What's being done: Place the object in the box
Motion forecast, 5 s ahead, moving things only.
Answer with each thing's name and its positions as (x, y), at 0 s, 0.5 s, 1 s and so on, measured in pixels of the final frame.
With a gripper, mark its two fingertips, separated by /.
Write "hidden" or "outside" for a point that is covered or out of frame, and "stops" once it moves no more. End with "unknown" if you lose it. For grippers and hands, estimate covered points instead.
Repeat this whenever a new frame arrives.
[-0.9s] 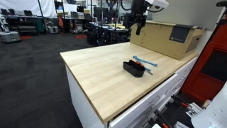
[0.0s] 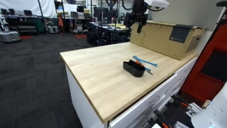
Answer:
gripper: (138, 33)/(128, 34) (141, 31)/(132, 31) (146, 34)/(140, 36) (147, 36)/(143, 38) (145, 35)/(141, 38) (138, 38)/(134, 43) (139, 46)/(137, 51) (141, 49)/(140, 54) (138, 53)/(138, 57) (135, 54)/(135, 59) (135, 58)/(136, 61)

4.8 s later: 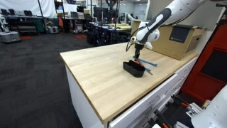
blue plastic stick: (145, 61) (145, 61) (146, 56) (142, 51) (135, 46) (127, 50) (128, 55) (131, 59) (132, 62) stops
gripper: (135, 57)/(136, 61) (136, 59)/(136, 60) (137, 52)/(137, 53) (137, 45)/(137, 45) (128, 40)/(127, 41) (121, 42)/(121, 42) (121, 47)/(120, 47) (123, 53)/(123, 53) (126, 56)/(126, 58) (128, 54)/(127, 58) unknown

